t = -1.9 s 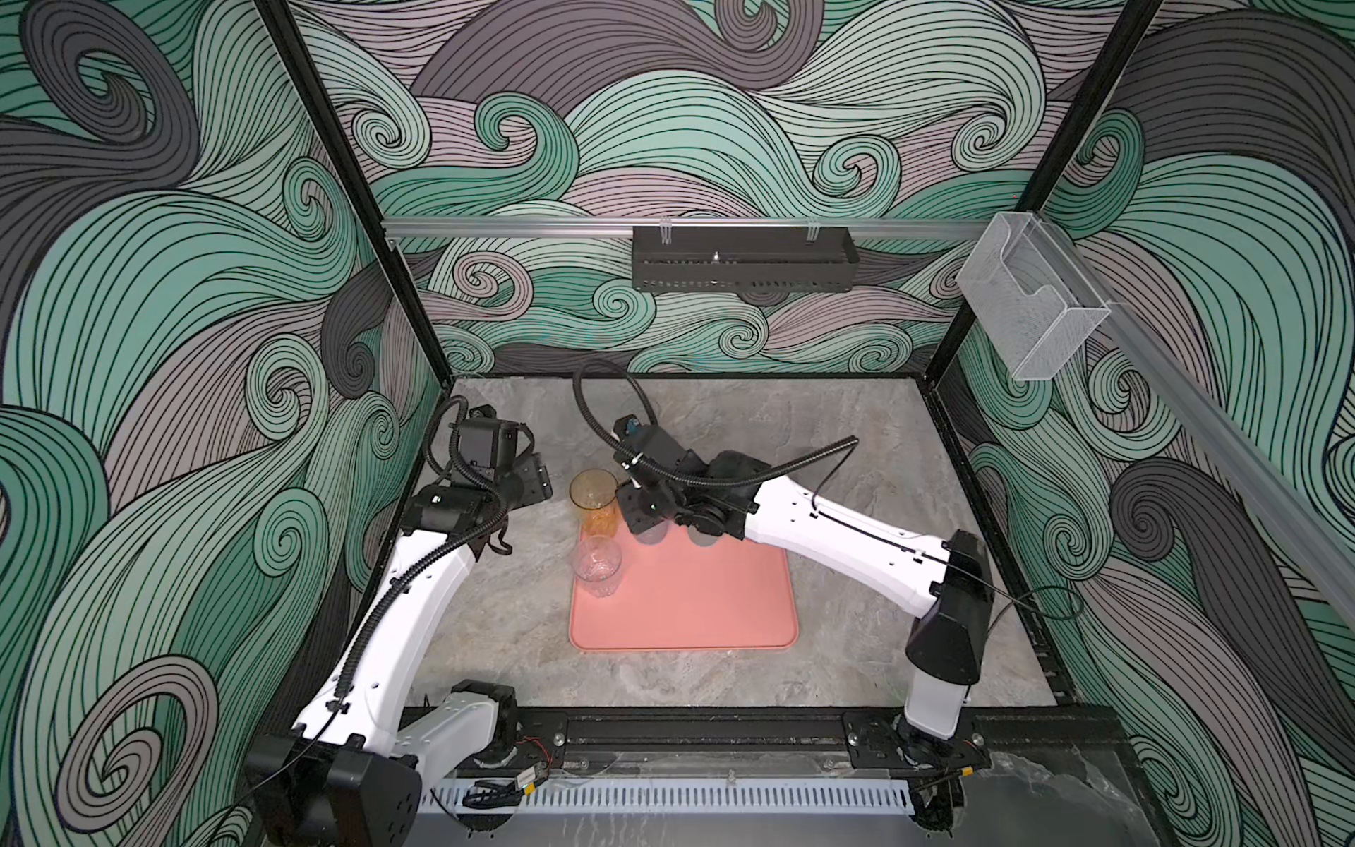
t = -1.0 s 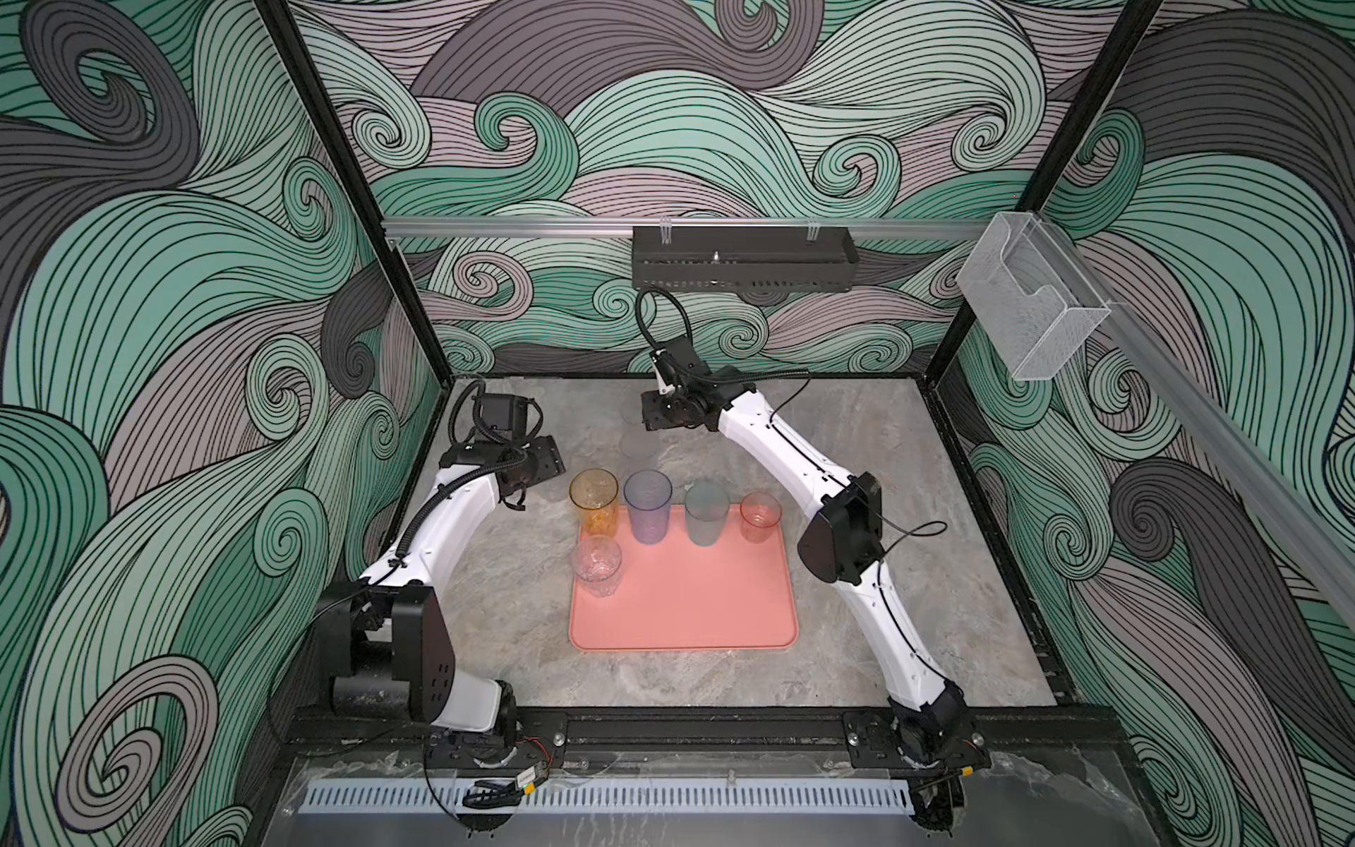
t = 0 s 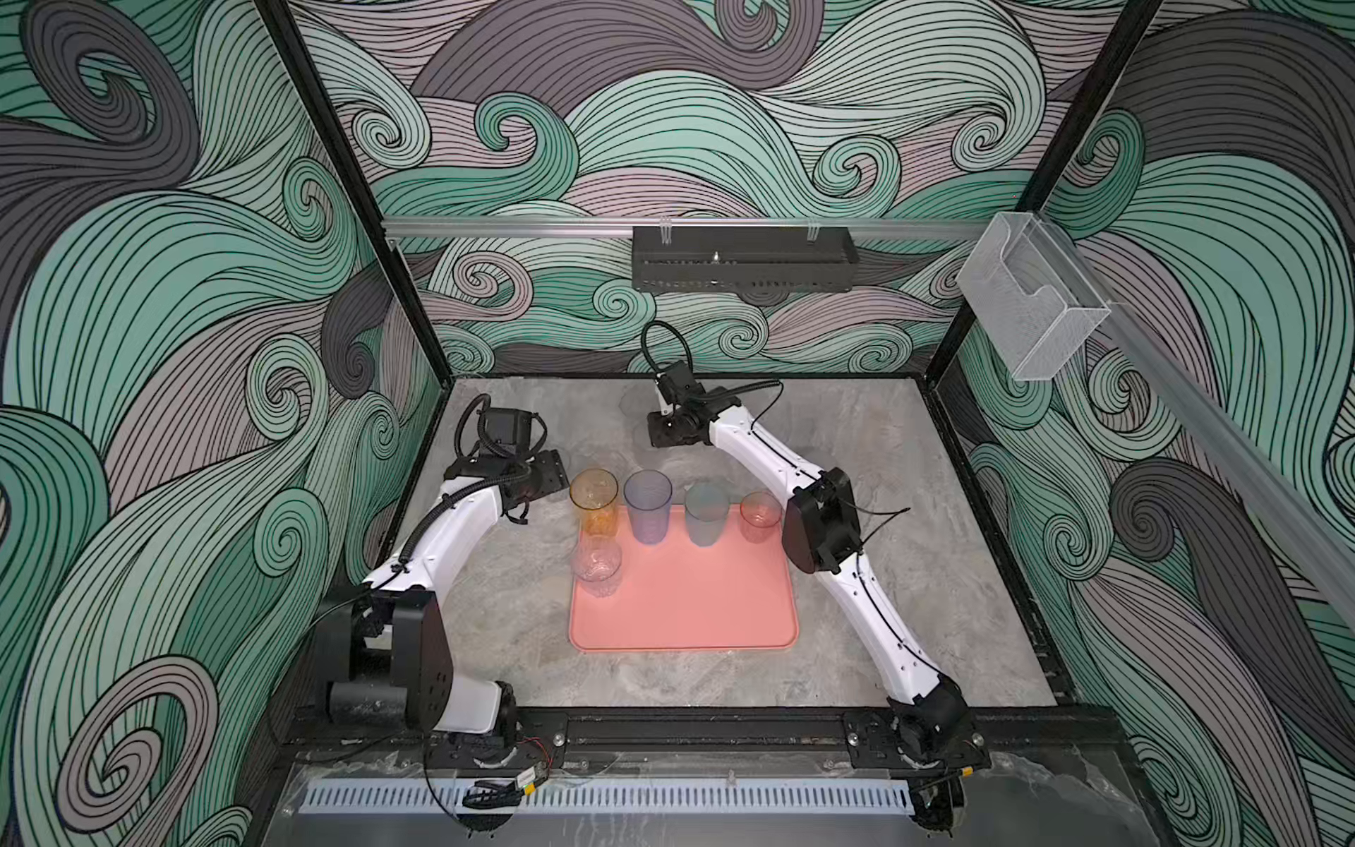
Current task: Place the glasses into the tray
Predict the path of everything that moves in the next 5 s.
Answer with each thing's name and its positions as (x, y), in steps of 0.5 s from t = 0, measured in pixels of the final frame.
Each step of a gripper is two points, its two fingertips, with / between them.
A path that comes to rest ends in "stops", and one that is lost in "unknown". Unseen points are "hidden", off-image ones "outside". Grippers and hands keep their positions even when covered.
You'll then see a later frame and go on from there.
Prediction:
robot's right gripper: (655, 433)/(666, 432) (682, 420)/(686, 419) (689, 431)/(707, 431) (658, 413)/(678, 415) (670, 430)/(677, 430) (696, 437)/(697, 436) (764, 438)/(765, 438) (766, 446)/(778, 447) (763, 426)/(783, 427) (741, 428)/(761, 428) (737, 437)/(757, 438)

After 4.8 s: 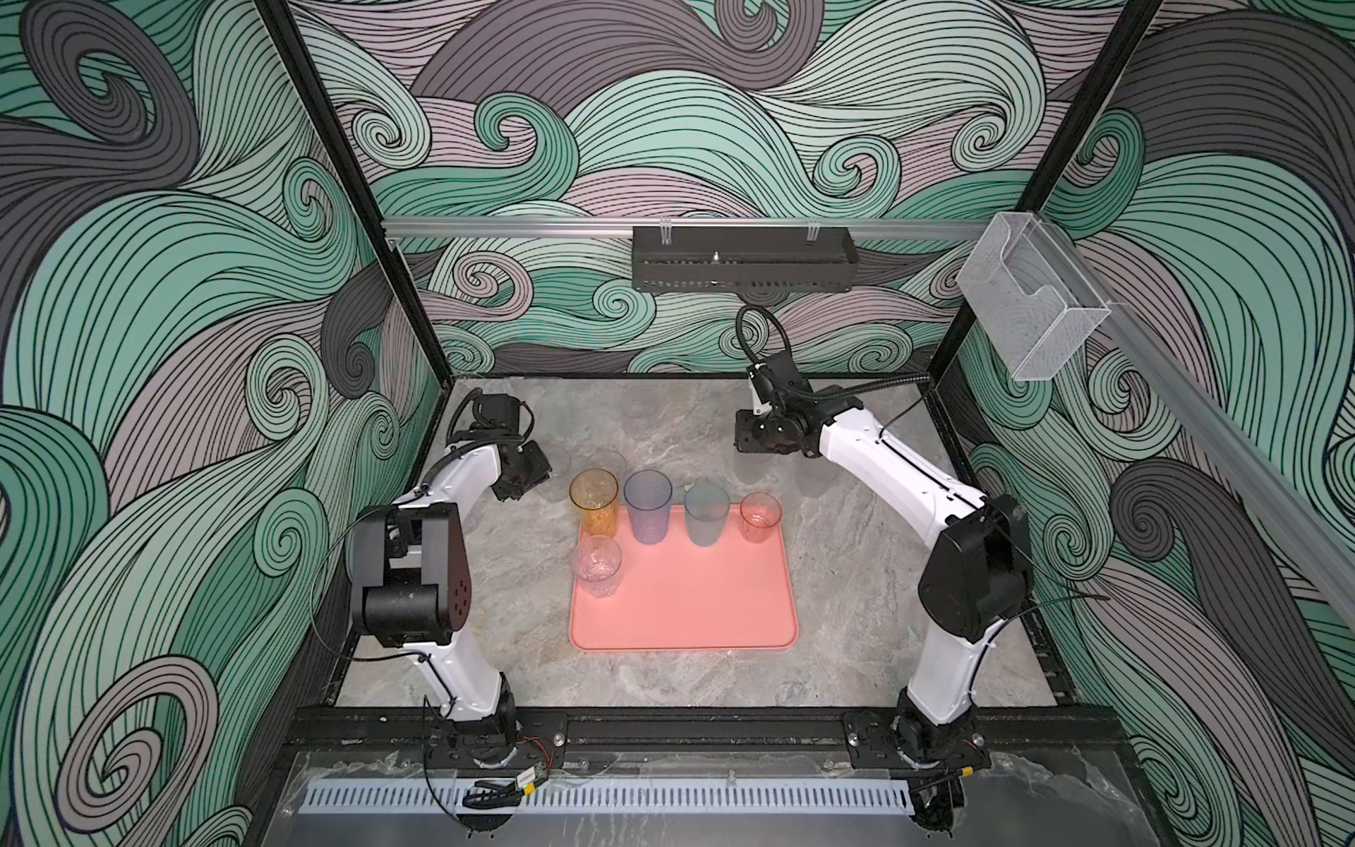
clear glass: (557, 479) (557, 479) (557, 451) (583, 456) (637, 545) (651, 559) stops
robot's left gripper: (528, 485)/(541, 476) (535, 485)/(537, 484) (528, 461)/(529, 460) (536, 444)/(538, 443) (609, 543)/(611, 543) (626, 553)/(628, 554) (628, 556)/(630, 557) (627, 555)/(634, 557) (605, 504)/(622, 508) (507, 462)/(533, 458) (507, 452)/(526, 446)
robot's right gripper: (738, 437)/(757, 437) (735, 439)/(755, 439) (730, 441)/(750, 441) (718, 475)/(739, 473) (735, 512)/(757, 509) (734, 523)/(755, 519) (732, 525)/(754, 520) (729, 523)/(751, 518) (716, 503)/(737, 498) (679, 469)/(700, 464) (683, 475)/(704, 470)

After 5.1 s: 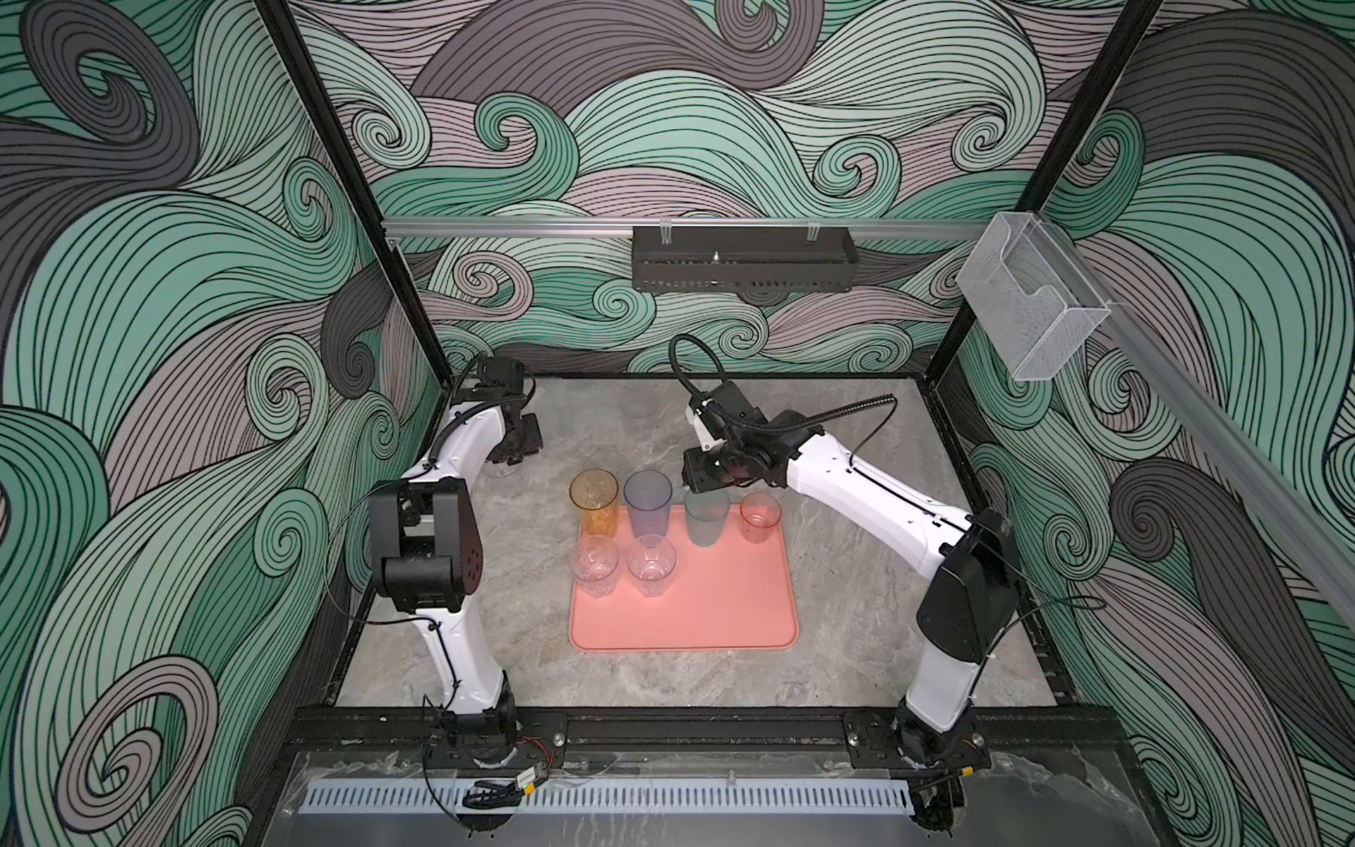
clear glass: (510, 455) (510, 455) (517, 445) (521, 438) hidden hidden hidden hidden hidden hidden (707, 565)
robot's left gripper: (507, 453)/(526, 449) (516, 463)/(527, 461) (526, 458)/(527, 457) (563, 421)/(565, 421) (657, 477)/(660, 478) (731, 551)/(733, 552) (726, 570)/(728, 571) (727, 574)/(729, 575) (724, 573)/(731, 578) (718, 562)/(735, 575) (645, 490)/(671, 505)
robot's right gripper: (685, 476)/(705, 472) (687, 479)/(708, 475) (680, 479)/(705, 474) (675, 469)/(701, 463) (746, 493)/(775, 485) (784, 517)/(813, 513) (784, 530)/(813, 527) (781, 529)/(809, 527) (778, 528)/(805, 526) (776, 527)/(803, 526) (761, 509)/(787, 508)

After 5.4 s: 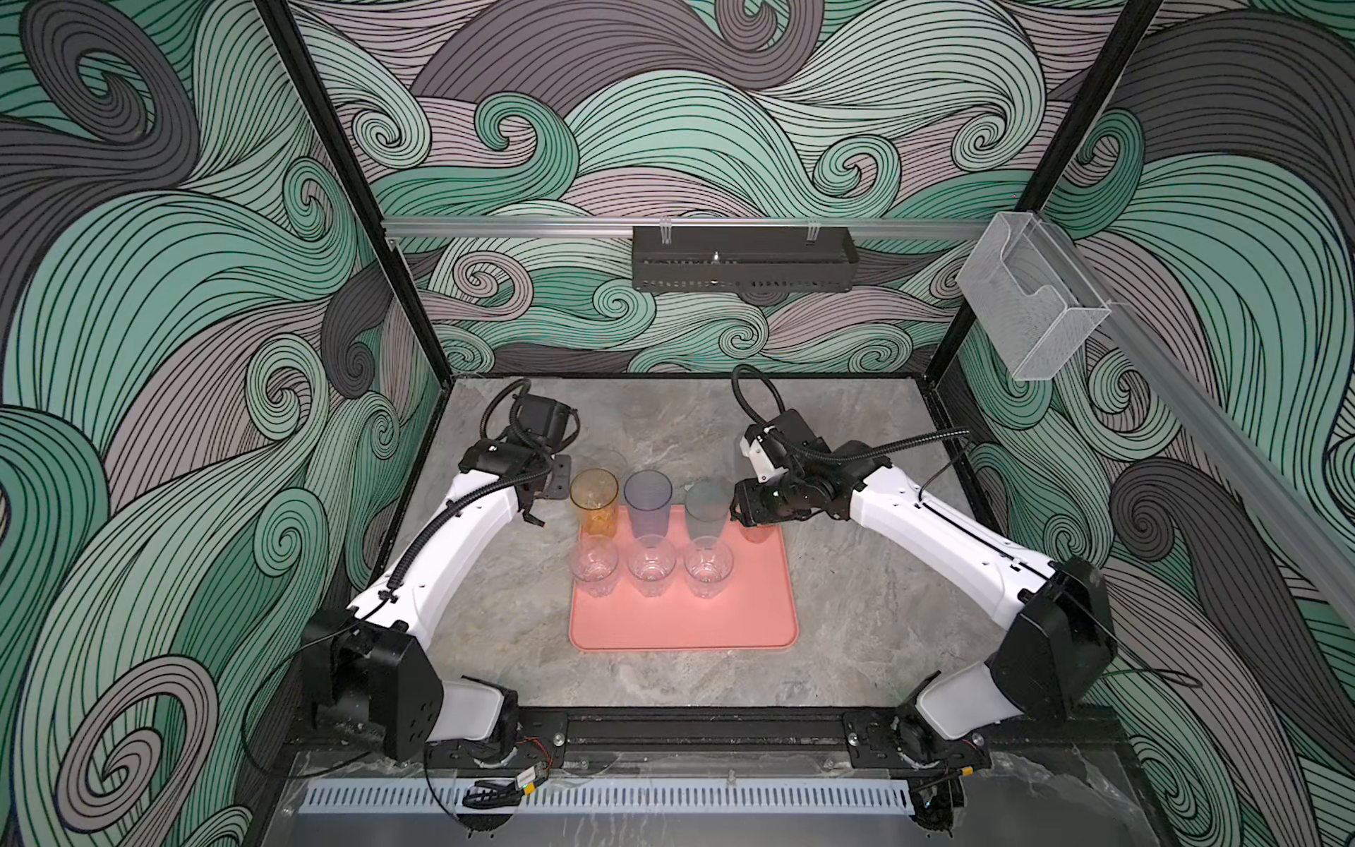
clear glass: hidden hidden (470, 512) (470, 512) (470, 512) (479, 518) (504, 533) (502, 541) (500, 534) (489, 502) (612, 495)
robot's left gripper: (525, 477)/(553, 478) (472, 486)/(499, 480) (453, 495)/(477, 488) (465, 498)/(475, 495) (474, 499)/(478, 498) (489, 493)/(491, 492) (521, 519)/(523, 518) (515, 526)/(525, 522) (518, 524)/(519, 524) (496, 477)/(497, 476) (623, 468)/(624, 468)
robot's right gripper: (732, 512)/(757, 508) (704, 497)/(735, 489) (704, 501)/(735, 493) (703, 502)/(734, 493) (700, 505)/(731, 496) (698, 506)/(729, 497) (692, 514)/(723, 504) (689, 519)/(722, 507) (690, 522)/(727, 508) (692, 522)/(729, 508) (734, 502)/(772, 495)

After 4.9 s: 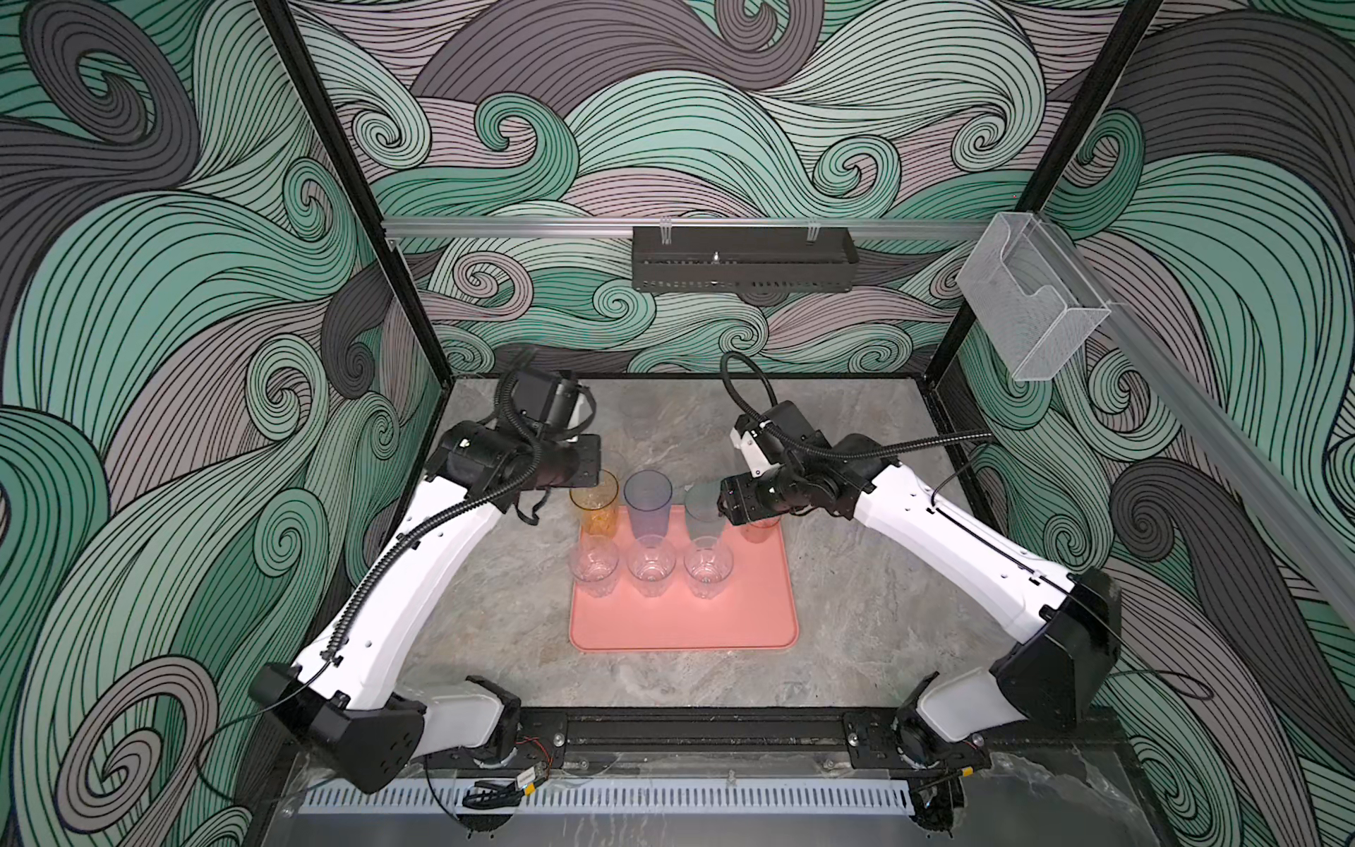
clear glass: (580, 487) (741, 527) hidden hidden hidden (758, 570) stops
robot's left gripper: (586, 461)/(588, 461) (741, 498)/(743, 499) (793, 549)/(795, 550) (791, 556)/(793, 557) (775, 576)/(776, 577) (778, 582)/(782, 585) (777, 556)/(800, 577) (714, 483)/(754, 521) (555, 442)/(605, 445) (524, 469)/(565, 452) (534, 479)/(571, 464)
robot's right gripper: (720, 506)/(758, 497) (783, 499)/(822, 503) (819, 499)/(858, 511) (826, 503)/(865, 516) (848, 485)/(886, 503) (842, 483)/(877, 501) (830, 486)/(866, 502) (807, 469)/(848, 485) (728, 432)/(767, 440) (660, 408)/(696, 413) (643, 414)/(676, 417)

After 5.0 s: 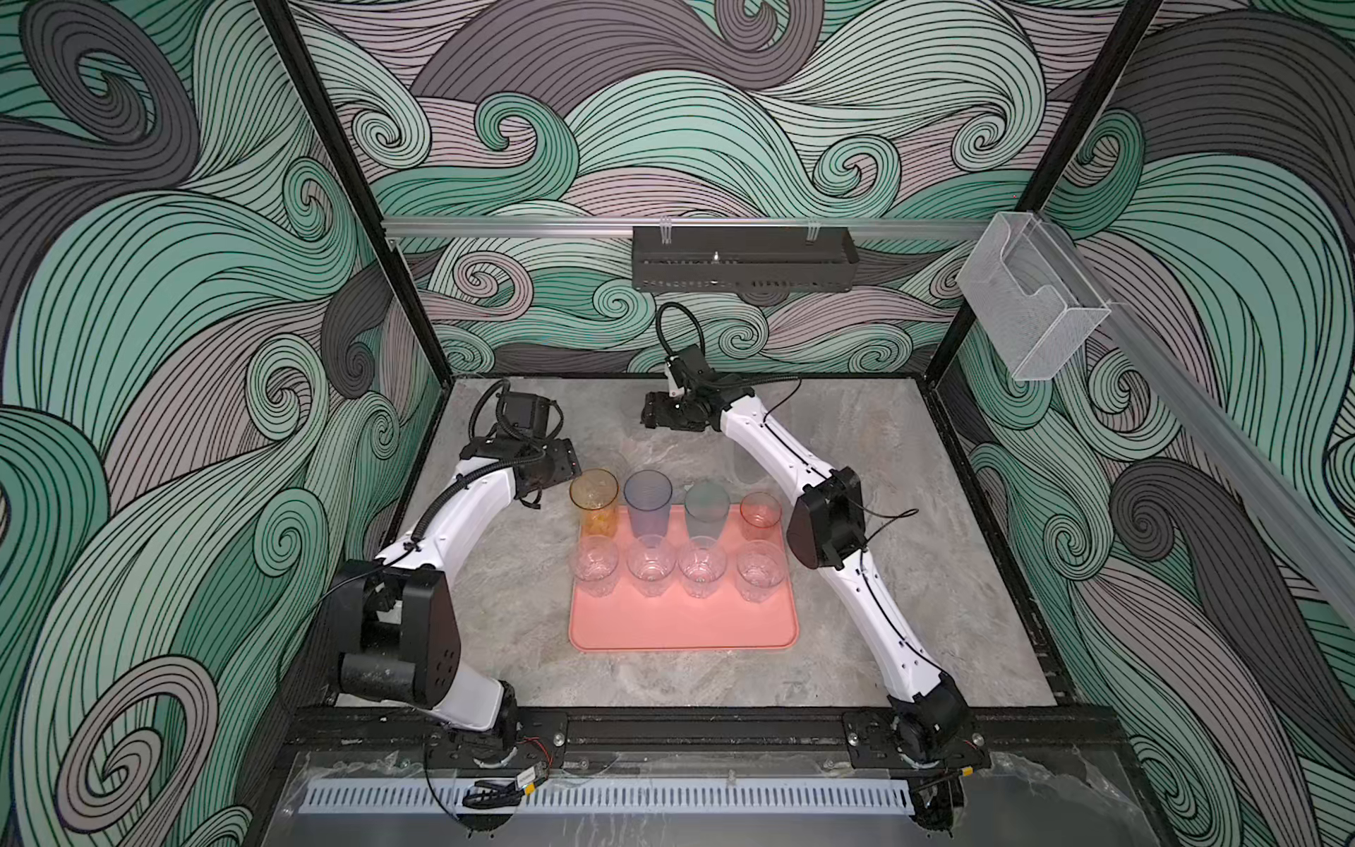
clear glass: (639, 415) (639, 415) (639, 415) (645, 415) (659, 394) (669, 429) (654, 544) (619, 628) (605, 630) stops
robot's left gripper: (534, 479)/(571, 464) (537, 479)/(574, 464) (538, 478)/(574, 464) (537, 479)/(573, 466) (527, 479)/(565, 467) (512, 459)/(553, 445) (500, 497)/(543, 483) (484, 500)/(525, 482) (472, 502)/(513, 482) stops
robot's right gripper: (643, 414)/(676, 417) (642, 399)/(671, 404) (652, 409)/(667, 413) (666, 419)/(668, 419) (677, 386)/(680, 386) (698, 407)/(701, 407) (679, 541)/(683, 539) (639, 612)/(642, 609) (620, 608)/(622, 605) (615, 600)/(618, 597) (609, 606)/(618, 596)

